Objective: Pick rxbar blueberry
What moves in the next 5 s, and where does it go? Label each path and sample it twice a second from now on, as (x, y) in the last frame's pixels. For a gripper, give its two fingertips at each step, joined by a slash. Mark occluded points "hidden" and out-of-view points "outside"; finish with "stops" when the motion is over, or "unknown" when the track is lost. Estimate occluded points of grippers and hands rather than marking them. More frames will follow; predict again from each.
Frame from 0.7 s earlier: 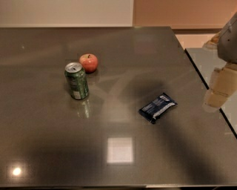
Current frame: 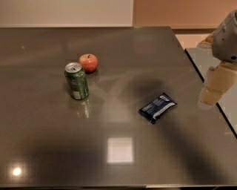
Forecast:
dark blue RXBAR snack bar: (158, 108) (158, 108) (158, 108) (158, 108) (158, 108) (158, 108) (158, 108) (156, 109) (157, 107) (159, 101) (163, 91)
robot gripper: (198, 46)/(203, 107) (185, 55)/(196, 111) (173, 65)/(188, 115) (165, 70)/(184, 118) (158, 75)/(180, 121) (155, 83)/(174, 122) (151, 91)/(167, 122) (152, 98)/(162, 116) (154, 98)/(161, 111) (157, 92)/(163, 105) (160, 83)/(166, 96)

